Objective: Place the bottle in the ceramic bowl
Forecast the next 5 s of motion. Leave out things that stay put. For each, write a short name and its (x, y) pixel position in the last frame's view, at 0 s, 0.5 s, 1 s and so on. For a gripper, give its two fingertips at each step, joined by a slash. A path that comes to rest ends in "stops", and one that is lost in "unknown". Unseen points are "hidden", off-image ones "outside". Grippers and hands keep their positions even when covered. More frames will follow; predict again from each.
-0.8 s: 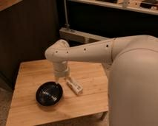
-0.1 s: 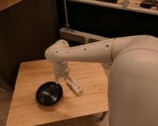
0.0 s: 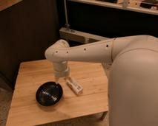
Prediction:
small white labeled bottle: (74, 86) (74, 86) (74, 86) (74, 86) (74, 86) (74, 86) (74, 86) (74, 85) (73, 85) (68, 83) (61, 79)
robot's right gripper: (56, 82)/(71, 81) (56, 82)/(71, 81) (56, 82)/(71, 81) (57, 79)/(72, 76) (67, 68)/(80, 64) (69, 72)/(80, 67) (69, 81)/(80, 77) (64, 84)/(75, 80) (64, 85)/(74, 81) (66, 79)/(68, 79) (55, 74)/(56, 74)

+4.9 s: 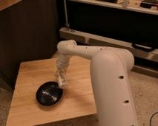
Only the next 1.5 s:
small white labeled bottle: (61, 78) (58, 81) (55, 84) (53, 87)
robot's right gripper: (58, 74)/(59, 74) (46, 78)/(50, 78) (42, 83)/(52, 80) (43, 84)/(54, 80)

